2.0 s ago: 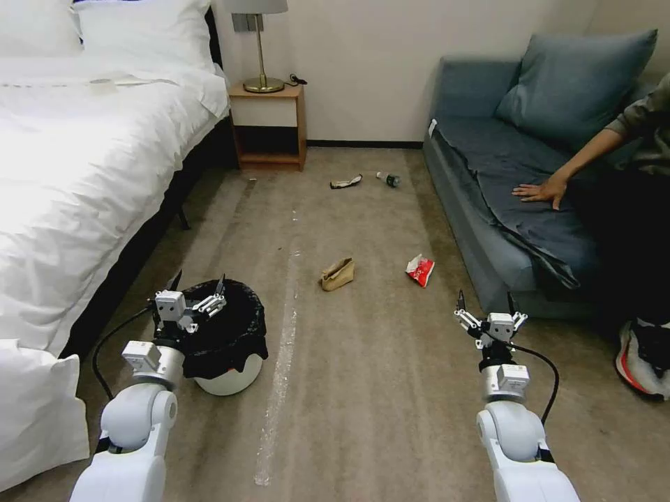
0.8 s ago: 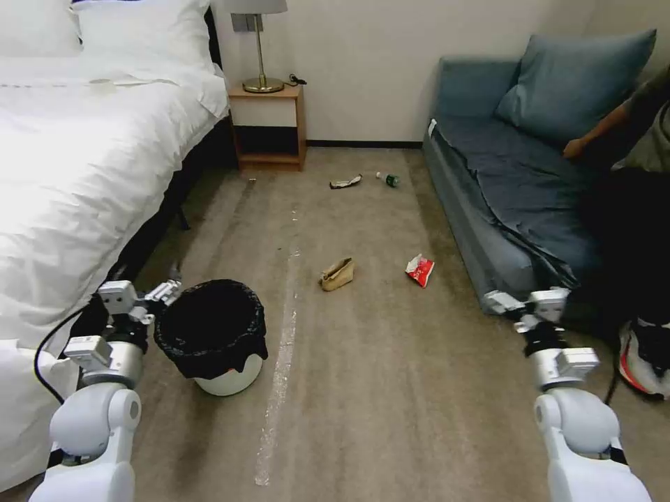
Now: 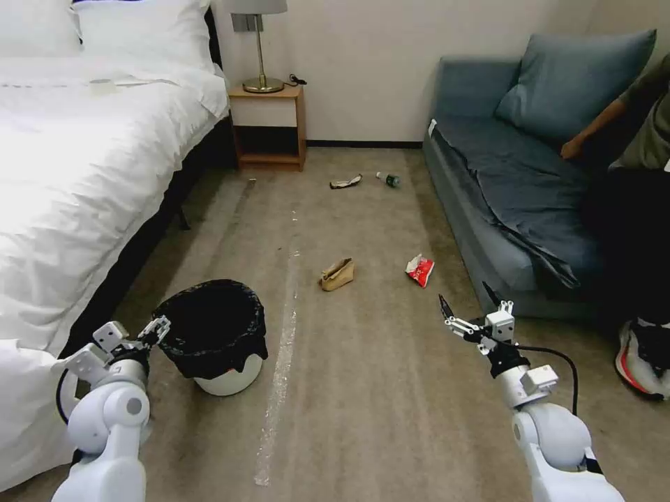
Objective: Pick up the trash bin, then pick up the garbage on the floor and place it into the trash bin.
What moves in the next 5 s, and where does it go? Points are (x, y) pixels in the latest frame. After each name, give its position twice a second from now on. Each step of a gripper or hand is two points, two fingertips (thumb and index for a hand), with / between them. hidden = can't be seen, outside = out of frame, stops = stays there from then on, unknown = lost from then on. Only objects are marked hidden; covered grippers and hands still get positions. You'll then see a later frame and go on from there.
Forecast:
white trash bin with black liner: (213, 335) (213, 335) (213, 335) (210, 336) (208, 338) (178, 309) (182, 309) (187, 303) stops
red and white torn wrapper: (420, 271) (420, 271) (420, 271) (420, 271) (420, 271) (420, 271) (420, 271) (420, 272) (421, 274) (422, 279) (424, 287)
brown paper bag: (337, 275) (337, 275) (337, 275) (337, 275) (337, 275) (337, 275) (337, 275) (337, 276) (338, 278) (338, 283) (338, 292)
human hand: (571, 158)/(562, 156) (577, 159)/(567, 156) (577, 158)/(567, 156) (575, 159)/(564, 155) (573, 160)/(561, 155) (559, 157)/(545, 150) (558, 158)/(544, 151) (557, 158)/(544, 151) (555, 157)/(543, 151) (559, 160)/(548, 155) (564, 165)/(553, 159)
robot's left gripper: (127, 342)/(164, 314) (148, 349)/(179, 321) (166, 342)/(183, 326) (177, 343)/(178, 342) (166, 346)/(167, 345) (123, 315)/(124, 315) (125, 317)/(127, 316) (129, 310)/(130, 309) stops
robot's right gripper: (485, 285)/(441, 297) (488, 290)/(443, 303) (484, 296)/(439, 309) (487, 296)/(442, 305) (500, 282)/(451, 291) (505, 269)/(453, 279) (504, 275)/(453, 283) (507, 280)/(456, 287) stops

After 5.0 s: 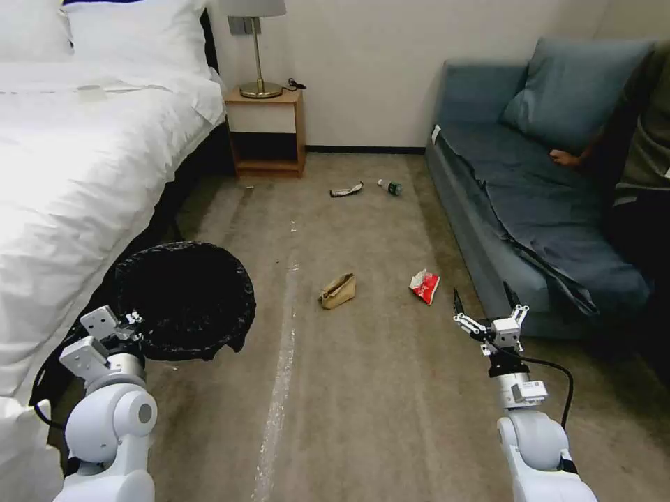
white trash bin with black liner: (184, 301) (186, 302) (188, 302) (188, 302) (188, 302) (187, 303) (191, 301) (193, 302) (194, 304) (214, 311) (218, 311)
red and white torn wrapper: (424, 287) (427, 296) (431, 305) (434, 317) (438, 330) (444, 346) (450, 364) stops
brown paper bag: (338, 292) (339, 301) (339, 311) (339, 323) (340, 338) (342, 354) (343, 371) (343, 378) stops
human hand: (564, 165)/(553, 159) (570, 170)/(558, 163) (576, 174)/(563, 168) (582, 180)/(569, 173) (590, 187)/(577, 179) (601, 195)/(588, 187) (612, 203)/(600, 196) stops
robot's left gripper: (129, 308)/(131, 307) (133, 308)/(135, 307) (133, 308)/(135, 307) (130, 309)/(132, 309) (132, 309)/(134, 308) (132, 310)/(134, 309) (136, 308)/(137, 308) (139, 309)/(141, 308) (139, 311)/(141, 311) (160, 314)/(162, 314) (166, 316)/(167, 315)
robot's right gripper: (506, 285)/(456, 292) (505, 285)/(455, 292) (502, 289)/(453, 297) (499, 292)/(451, 299) (499, 295)/(451, 302) (495, 298)/(449, 305) (496, 301)/(450, 307) (489, 293)/(444, 300) (480, 311)/(441, 310) (484, 348)/(448, 339) (472, 359)/(438, 351)

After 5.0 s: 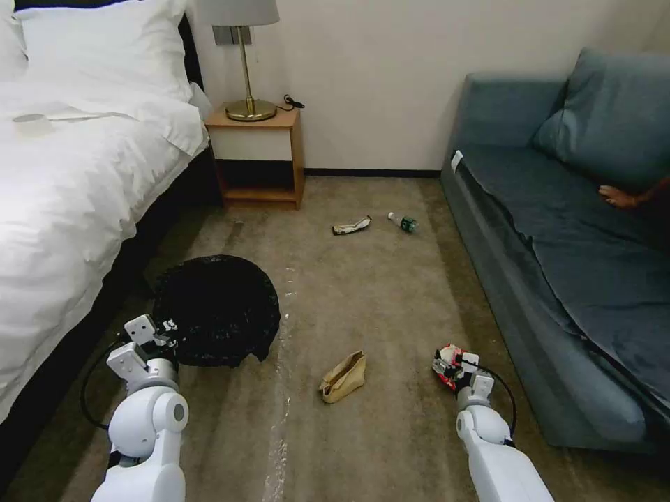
white trash bin with black liner: (218, 311) (222, 312) (223, 312) (224, 311) (224, 311) (225, 312) (230, 313) (242, 311) (251, 309) (253, 309) (259, 310)
red and white torn wrapper: (451, 369) (451, 368) (451, 368) (451, 369) (451, 368) (447, 351) (432, 308) (367, 257) (291, 262) (257, 285) (265, 337)
robot's left gripper: (166, 316)/(167, 315) (172, 317)/(173, 316) (174, 316)/(175, 316) (173, 316)/(174, 315) (173, 315)/(174, 314) (174, 316)/(175, 315) (183, 318)/(184, 317) (193, 314)/(194, 313) (204, 311)/(205, 310) (204, 312)/(206, 311) (211, 311)/(213, 311)
robot's right gripper: (472, 359)/(438, 351) (467, 367)/(435, 356) (467, 372)/(436, 361) (456, 367)/(437, 361) (448, 364)/(446, 364) (446, 359)/(446, 358) (434, 300)/(434, 300) (370, 259)/(370, 259) (281, 274)/(281, 274) (250, 290)/(250, 290) (259, 294)/(245, 303)

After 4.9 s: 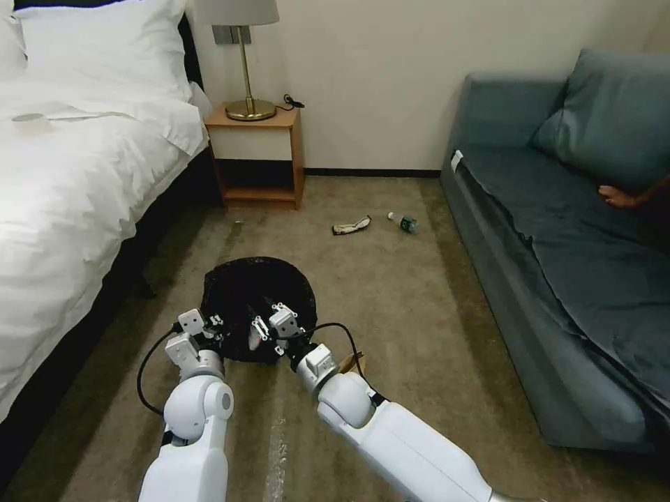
white trash bin with black liner: (260, 310) (255, 311) (240, 310) (234, 307) (237, 309) (243, 310) stops
red and white torn wrapper: (266, 336) (263, 341) (245, 338) (240, 335) (240, 337) stops
brown paper bag: (343, 378) (343, 378) (343, 378) (343, 378) (343, 378) (343, 378) (343, 377) (339, 375) (341, 369) (350, 345) (351, 316)
robot's left gripper: (212, 311)/(213, 310) (207, 312)/(208, 311) (190, 309)/(191, 308) (186, 307)/(187, 307) (189, 308)/(190, 308) (192, 307)/(193, 306) (197, 308)/(198, 307) stops
robot's right gripper: (258, 296)/(248, 303) (280, 266)/(247, 284) (348, 252)/(308, 260) (361, 308)/(325, 308) (355, 367)/(318, 362) (358, 380)/(324, 372) (359, 382)/(326, 374) (351, 379)/(324, 374) (344, 375)/(335, 373) (344, 365)/(344, 365) (356, 319)/(356, 319)

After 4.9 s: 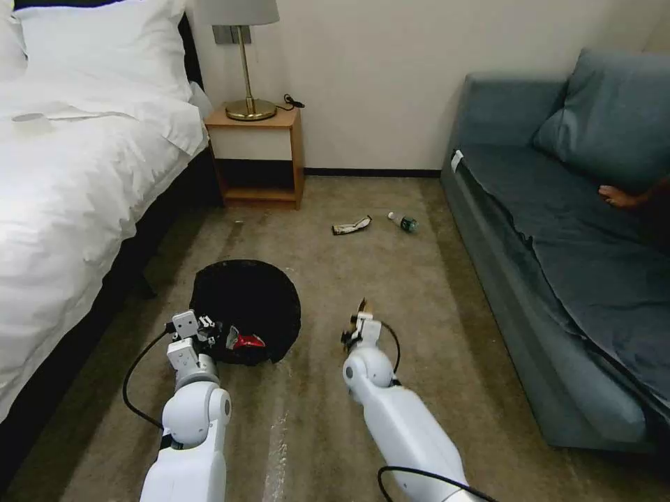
white trash bin with black liner: (246, 313) (247, 312) (249, 312) (254, 311) (260, 312) (260, 312) (255, 311) stops
red and white torn wrapper: (245, 339) (247, 339) (249, 339) (256, 338) (262, 339) (261, 339) (256, 338) stops
brown paper bag: (357, 325) (328, 278) (300, 230) (265, 256) (255, 288) (268, 319) stops
robot's left gripper: (197, 309)/(198, 309) (202, 310)/(203, 310) (200, 309)/(202, 309) (206, 308)/(208, 308) (211, 309)/(212, 309) (212, 310)/(213, 309) (210, 310)/(211, 309) (207, 307)/(208, 307) stops
robot's right gripper: (355, 330)/(355, 330) (346, 245)/(346, 245) (301, 227)/(301, 227) (269, 268)/(269, 268) (263, 295)/(261, 297) (274, 290)/(253, 303) (329, 254)/(289, 268) (461, 267)/(418, 266) (474, 272)/(432, 271) stops

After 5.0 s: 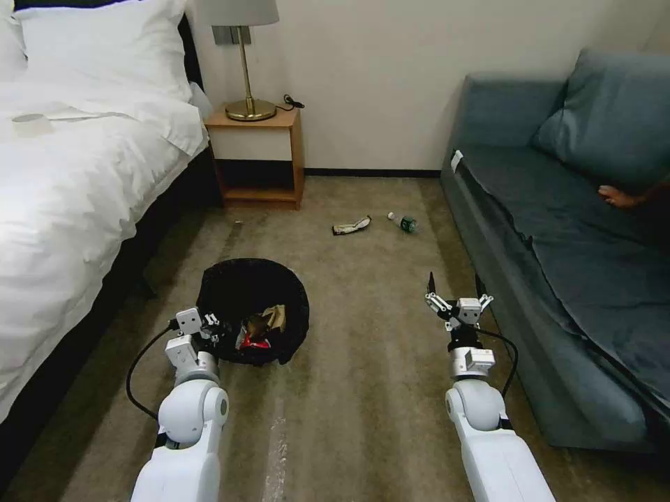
human hand: (616, 206)/(603, 199) (616, 207)/(604, 200) (627, 215)/(615, 207) (638, 223)/(624, 216) (651, 234)/(639, 225) (666, 246)/(655, 235) outside outside outside outside outside

